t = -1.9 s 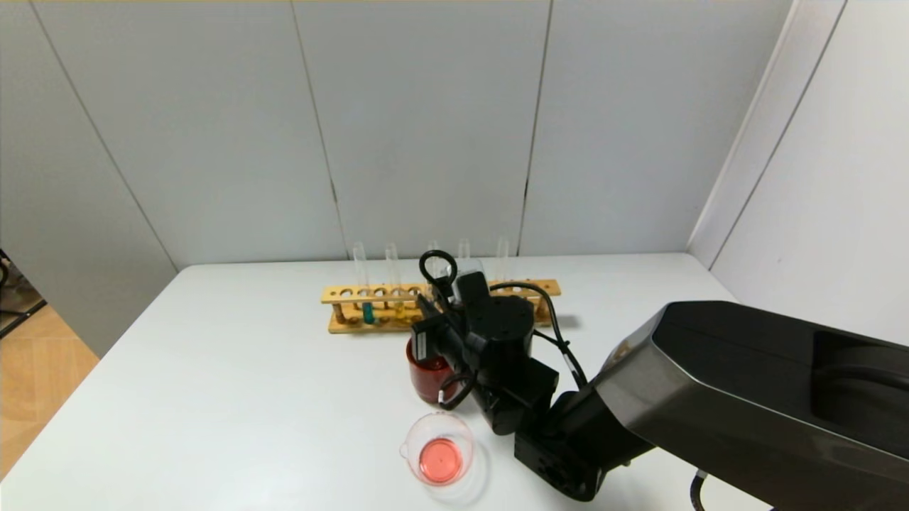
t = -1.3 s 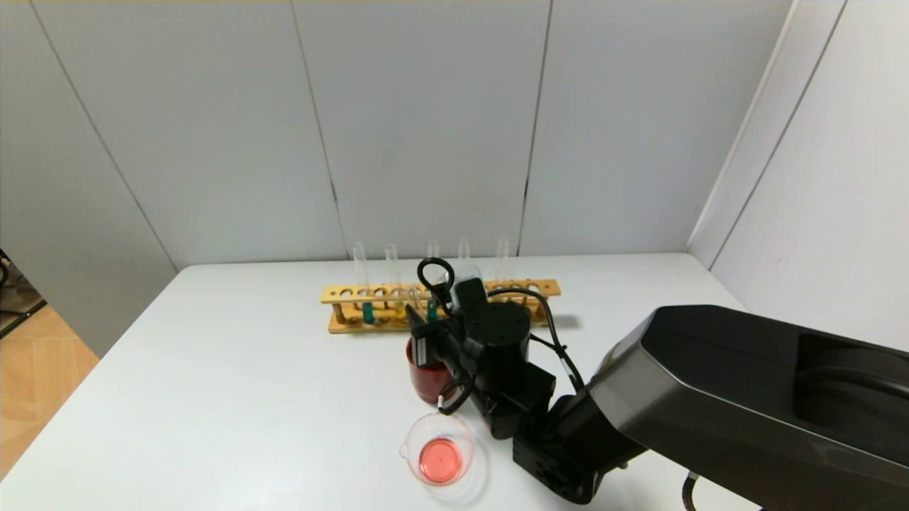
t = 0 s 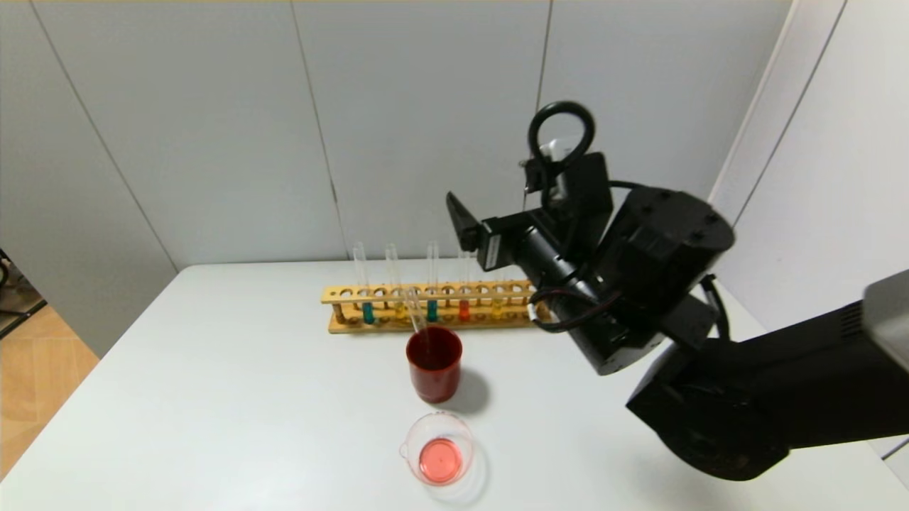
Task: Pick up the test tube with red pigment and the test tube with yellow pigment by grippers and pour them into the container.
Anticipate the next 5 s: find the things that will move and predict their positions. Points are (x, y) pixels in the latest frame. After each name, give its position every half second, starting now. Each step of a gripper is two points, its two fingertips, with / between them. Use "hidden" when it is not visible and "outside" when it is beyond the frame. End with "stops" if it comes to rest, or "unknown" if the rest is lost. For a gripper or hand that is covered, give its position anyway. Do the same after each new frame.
robot's right gripper: (452, 196)/(531, 183) (587, 143)/(680, 138) (674, 155)/(780, 149) (708, 157)/(819, 151) (699, 167)/(808, 158) (683, 186)/(790, 174) (663, 235)/(756, 230) (640, 256)/(725, 254) (628, 254)/(711, 255) (598, 263)/(676, 262) (566, 269)/(637, 267)

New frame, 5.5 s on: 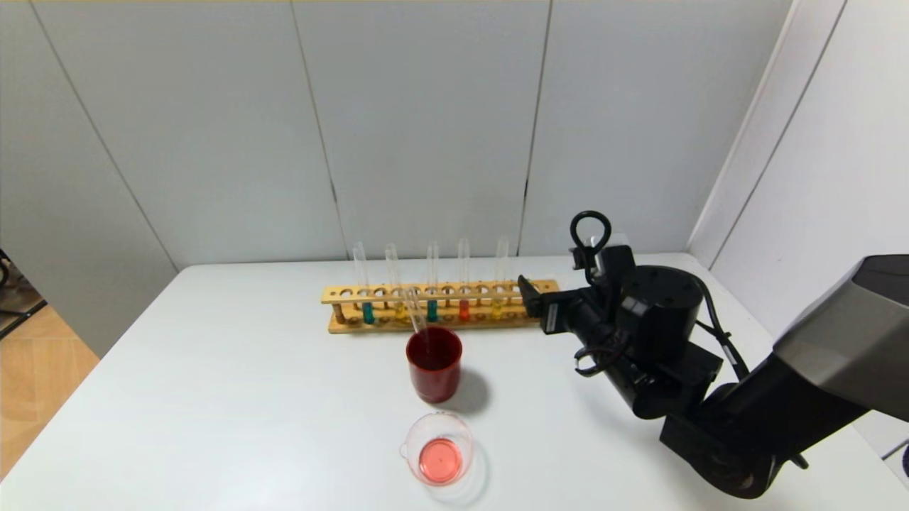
test tube with yellow pigment: (500, 280) (500, 280) (500, 280) (500, 280) (500, 280) (500, 280) (500, 280) (500, 280) (502, 279) (504, 268) (510, 233)
robot's right gripper: (530, 273)/(596, 268) (500, 284)/(563, 274) (498, 285)/(556, 277) (496, 276)/(552, 269) (485, 273)/(538, 266) (478, 268)/(530, 261) (479, 270)/(529, 263) (494, 266)/(516, 263) (502, 263)/(509, 262) (504, 254)/(511, 253) (508, 214)/(516, 213)

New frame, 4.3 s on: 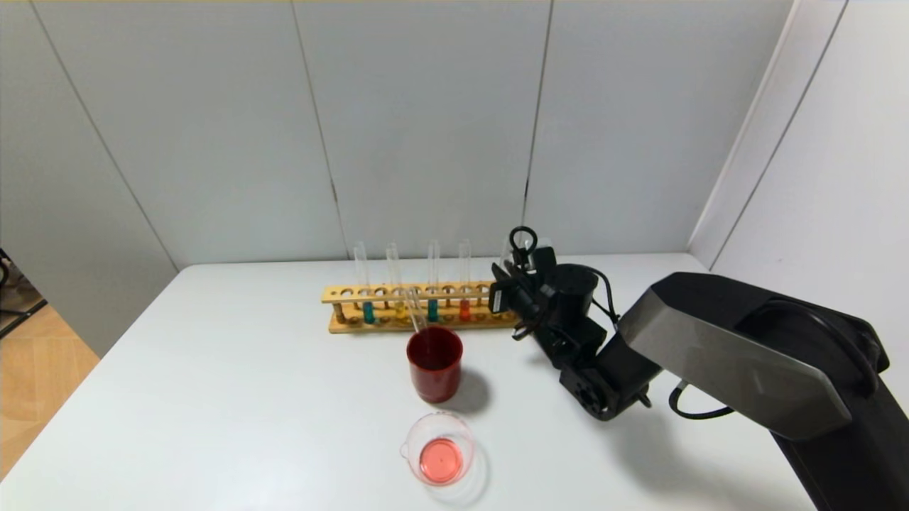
test tube with yellow pigment: (503, 278) (507, 246) (518, 204) (546, 160) (633, 161) (682, 205) (644, 277) (587, 346) (538, 396) (520, 405) (513, 406)
robot's right gripper: (503, 260)/(510, 259) (506, 229)/(513, 228) (515, 184)/(523, 183) (544, 142)/(554, 141) (629, 111)/(641, 109) (670, 195)/(683, 191) (641, 262)/(653, 256) (560, 345)/(571, 336) (521, 390)/(530, 380) (497, 393)/(505, 384) (484, 393)/(490, 383)

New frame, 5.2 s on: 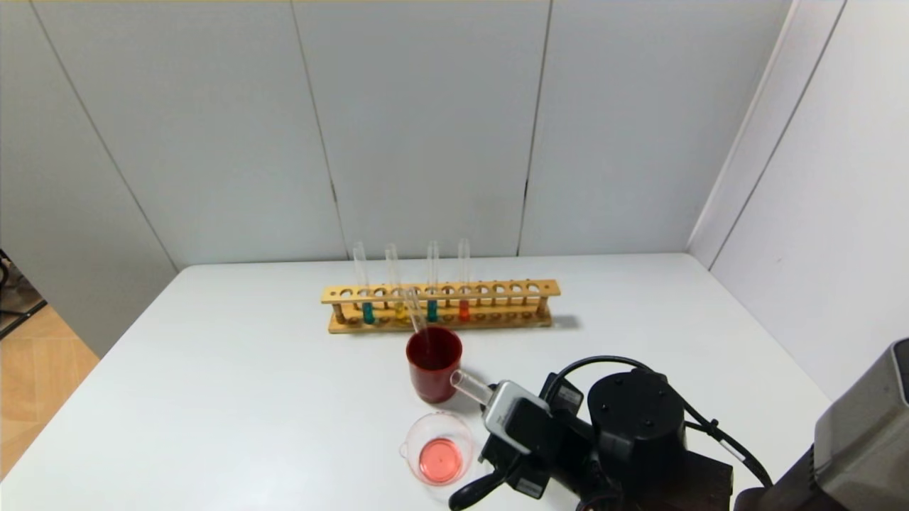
robot's right gripper: (489, 400)/(495, 390) (479, 398)/(484, 387) (487, 406)/(490, 395) (492, 408)/(494, 397) (490, 401)/(492, 390) (486, 397)/(489, 386) (490, 396)/(492, 385) (503, 408)/(504, 397) (498, 409)/(498, 398) (496, 409)/(496, 398) (502, 418)/(501, 407)

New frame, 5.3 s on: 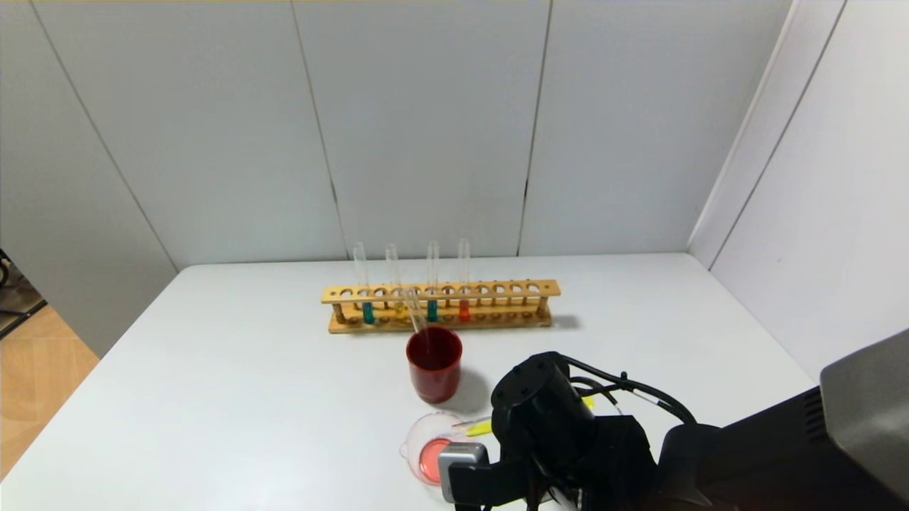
test tube with yellow pigment: (524, 416) (520, 420) (518, 422) (521, 418) (519, 413) (513, 409) (509, 406) (507, 405) hidden hidden hidden
robot's right gripper: (504, 417)/(503, 406) (503, 420)/(501, 409) (503, 419)/(500, 408) (505, 413)/(502, 402) (504, 411)/(501, 400) (495, 409)/(491, 398) (499, 408)/(494, 397) (494, 408)/(488, 398) stops

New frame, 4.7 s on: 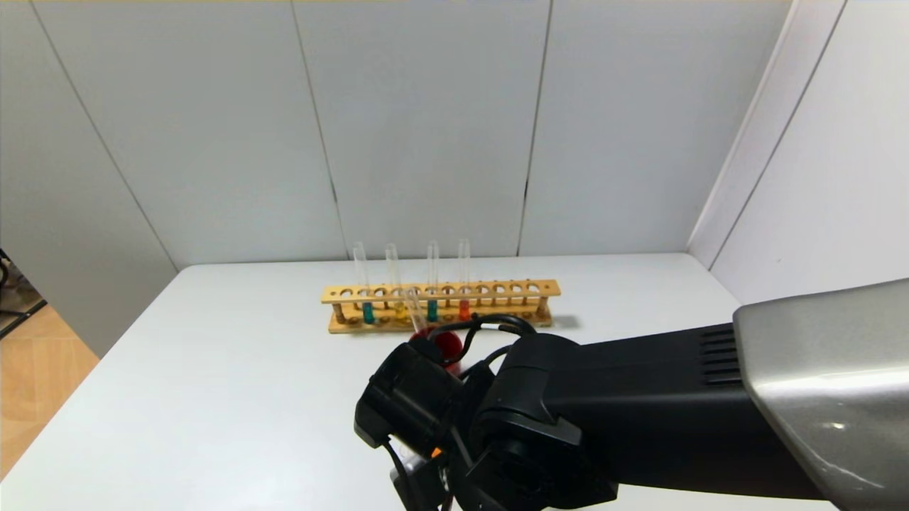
robot's right gripper: (489, 406)/(483, 396) (489, 406)/(483, 396) (487, 409)/(480, 399) (485, 404)/(478, 394) (485, 404)/(477, 394) (481, 403)/(473, 394) (476, 404)/(468, 395) (476, 407)/(468, 398) (476, 410)/(468, 401) (457, 398)/(450, 388) (469, 406)/(464, 394)

